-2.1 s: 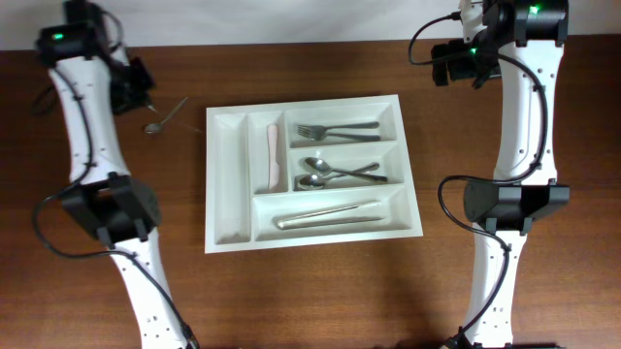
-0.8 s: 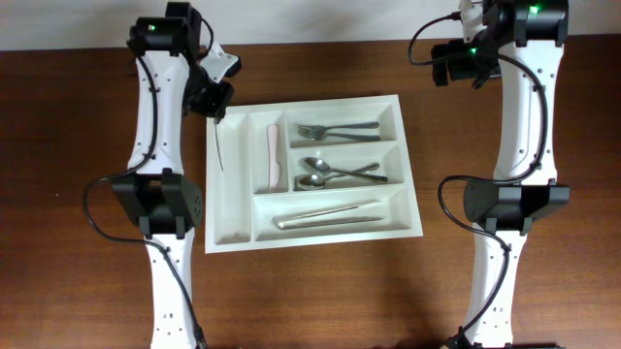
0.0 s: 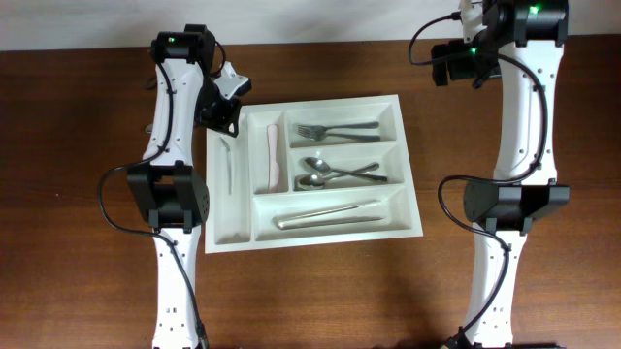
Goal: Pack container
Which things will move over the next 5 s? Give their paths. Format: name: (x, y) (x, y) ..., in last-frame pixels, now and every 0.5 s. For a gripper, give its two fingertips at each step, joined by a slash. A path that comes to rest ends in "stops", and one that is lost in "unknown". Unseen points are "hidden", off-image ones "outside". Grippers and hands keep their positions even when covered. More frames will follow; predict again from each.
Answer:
small metal teaspoon: (165, 117) (165, 117) (165, 117) (165, 117) (165, 117) (165, 117) (165, 117) (166, 117) (172, 111) (178, 106) (181, 102)
robot's left gripper: (231, 132)/(239, 135) (230, 128)/(239, 130) (162, 95)/(176, 92) (151, 92)/(160, 82) (155, 112)/(161, 101) (133, 123)/(138, 111) (139, 127)/(144, 115) (145, 137)/(152, 123) (161, 129)/(166, 119) (171, 120)/(171, 120) (171, 118)/(171, 118)

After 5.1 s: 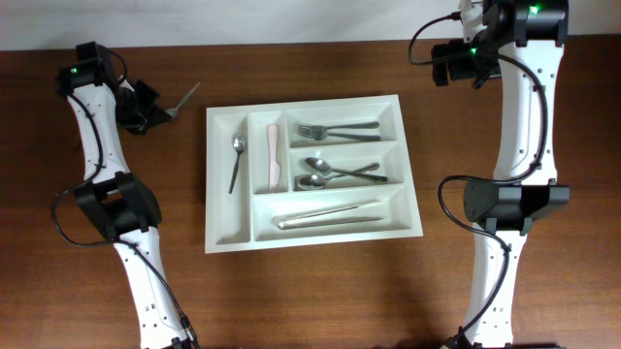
small metal teaspoon: (181, 102) (180, 88) (186, 94) (172, 65) (181, 55) (202, 54) (199, 55) hidden hidden hidden hidden
robot's left gripper: (171, 117)/(171, 117) (170, 101)/(170, 101) (174, 105)/(174, 105) (156, 79)/(156, 79) (166, 70)/(166, 70) (197, 68)/(197, 68) (191, 68)/(191, 68) (188, 101)/(188, 101) (189, 129)/(189, 129) (218, 149)/(218, 149) (224, 151)/(224, 151)

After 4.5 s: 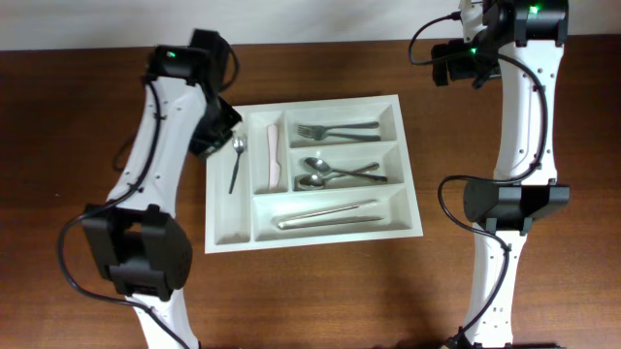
robot's left gripper: (218, 149)/(218, 149) (224, 151)/(224, 151) (227, 160)/(227, 160) (225, 167)/(231, 161) (217, 167)/(224, 159) (139, 148)/(154, 124) (54, 173)/(77, 121) stops
robot's right gripper: (434, 75)/(483, 69) (434, 76)/(483, 69) (434, 75)/(483, 69) (434, 76)/(483, 69) (434, 75)/(483, 69) (434, 76)/(483, 69) (434, 75)/(483, 69) (434, 76)/(483, 69) (453, 48)/(509, 39) (488, 39)/(561, 28) (457, 167)/(521, 153)

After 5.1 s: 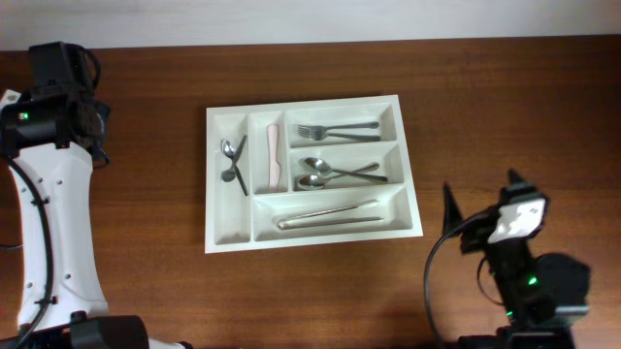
robot's left gripper: (51, 174)/(75, 122) (51, 174)/(75, 122) (51, 174)/(75, 122) (51, 174)/(75, 122) (51, 174)/(75, 122) (51, 174)/(75, 122) (51, 174)/(75, 122) (49, 176)/(73, 123) (58, 191)/(67, 132) (85, 230)/(104, 187) (149, 210)/(206, 214)
robot's right gripper: (447, 184)/(507, 170) (428, 220)/(480, 208) (425, 243)/(473, 233) (429, 241)/(478, 233) (427, 258)/(475, 250) stops

